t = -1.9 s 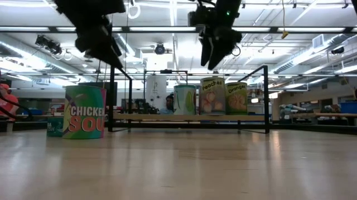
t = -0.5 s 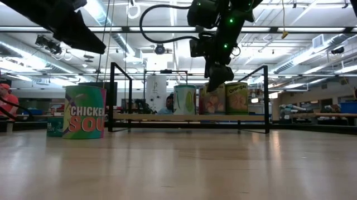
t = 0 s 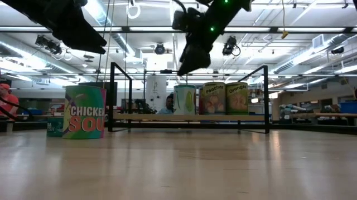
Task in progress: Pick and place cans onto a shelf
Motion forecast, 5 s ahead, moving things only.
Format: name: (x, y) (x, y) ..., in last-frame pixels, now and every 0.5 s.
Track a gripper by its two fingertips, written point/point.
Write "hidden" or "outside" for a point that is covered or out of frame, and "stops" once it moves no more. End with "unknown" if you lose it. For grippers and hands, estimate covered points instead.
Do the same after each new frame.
chicken soup can: (84, 112) (84, 112) (84, 112) (84, 112) (86, 112) (108, 112) (116, 112) (117, 110) (109, 105) stops
robot's left gripper: (106, 52)/(107, 44) (105, 52)/(107, 44) (105, 53)/(106, 43) (67, 82)/(51, 61) (68, 99)/(62, 94) (93, 111)/(86, 111) (99, 107)/(98, 111) (118, 89)/(124, 91) (115, 94)/(121, 96) stops
robot's right gripper: (179, 75)/(181, 62) (174, 96)/(176, 77) (170, 92)/(173, 75) (130, 62)/(135, 58) (117, 77)/(125, 73) (122, 79)/(128, 77) (138, 100)/(138, 94) (132, 104)/(135, 100) (120, 96)/(129, 98) (120, 96)/(127, 96) (123, 96)/(128, 96)

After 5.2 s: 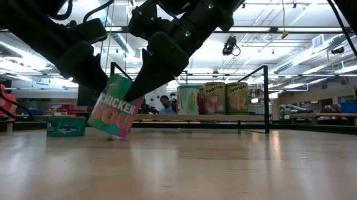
chicken soup can: (116, 106) (141, 87) (153, 83) (156, 89) (159, 96) (161, 100) stops
robot's left gripper: (114, 92)/(119, 94) (104, 84)/(105, 83) (99, 89)/(96, 84) (101, 88)/(99, 82) (101, 88)/(98, 82) (100, 87)/(96, 82) (95, 86)/(85, 79) (91, 84)/(76, 77) stops
robot's right gripper: (128, 98)/(132, 96) (149, 79)/(149, 75) (157, 77)/(158, 75) (161, 80)/(162, 80) (162, 93)/(163, 91) (163, 91)/(165, 87) (160, 89)/(161, 83) (151, 82)/(152, 75) (149, 78)/(155, 81) (155, 84)/(160, 86) (157, 86)/(160, 87)

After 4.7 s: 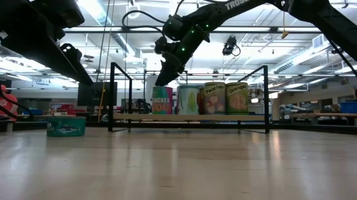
short teal tuna can: (66, 127) (66, 127) (66, 127) (66, 127) (66, 127) (66, 127) (66, 127) (89, 127) (110, 128) (122, 128) (124, 128)
robot's left gripper: (92, 84)/(75, 75) (92, 84)/(75, 75) (92, 84)/(75, 75) (92, 84)/(75, 75) (87, 78)/(70, 66) (37, 103)/(16, 98) (47, 112)/(49, 116) (66, 124)/(71, 128) (86, 120)/(92, 127) (101, 115)/(107, 120) (97, 118)/(102, 124)
robot's right gripper: (155, 84)/(159, 86) (158, 87)/(160, 88) (159, 92)/(161, 92) (159, 92)/(161, 93) (160, 79)/(162, 80) (145, 65)/(145, 66) (128, 62)/(126, 65) (131, 85)/(128, 86) (113, 83)/(115, 86) (107, 86)/(112, 88) (108, 107)/(114, 105)

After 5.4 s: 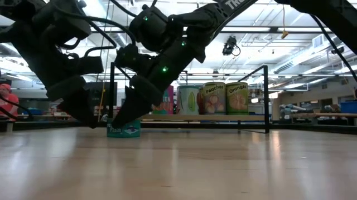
chicken soup can: (163, 99) (163, 99) (163, 99) (163, 99) (163, 99) (164, 99) (165, 99) (167, 99) (167, 99) (167, 100) (170, 100)
short teal tuna can: (124, 128) (127, 122) (137, 89) (142, 51) (140, 51) (141, 71) (143, 87) (142, 88) (140, 91) (137, 93) (139, 105)
robot's left gripper: (93, 121)/(97, 127) (79, 131)/(77, 137) (71, 135)/(66, 141) (94, 86)/(88, 81) (91, 65)/(85, 56) (92, 63)/(87, 53) stops
robot's right gripper: (114, 125)/(119, 119) (121, 129)/(123, 123) (137, 86)/(136, 85) (137, 50)/(139, 52) (136, 47)/(141, 50) (131, 76)/(136, 76) (137, 86)/(141, 85) (136, 85)/(140, 84) (135, 91)/(137, 89) (134, 90)/(135, 88) (137, 104)/(139, 99)

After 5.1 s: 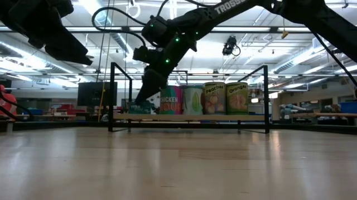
short teal tuna can: (139, 108) (140, 108) (140, 108) (145, 108) stops
robot's left gripper: (92, 63)/(87, 52) (90, 64)/(84, 52) (90, 65)/(85, 51) (90, 64)/(85, 51) (89, 66)/(85, 52) (90, 57)/(83, 41) (91, 43)/(88, 28) (90, 21)/(90, 4) (82, 24)/(80, 5) (89, 18)/outside (92, 30)/(81, 3)
robot's right gripper: (136, 102)/(138, 97) (130, 89)/(135, 84) (127, 98)/(136, 90) (141, 105)/(149, 95) (140, 82)/(147, 75) (160, 91)/(164, 85) (178, 75)/(181, 73) (199, 29)/(199, 38) (228, 24)/(227, 35) (235, 25)/(231, 39) (241, 32)/(235, 48)

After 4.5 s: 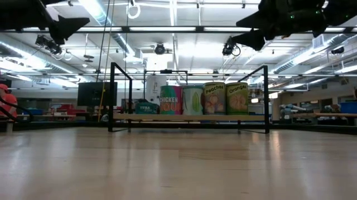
robot's left gripper: (89, 18)/outside (92, 30)/(81, 3) (90, 23)/(73, 0) (91, 27)/outside stops
robot's right gripper: (235, 25)/(231, 39) (241, 32)/(235, 48) (256, 35)/(248, 53) (258, 31)/(250, 51) stops

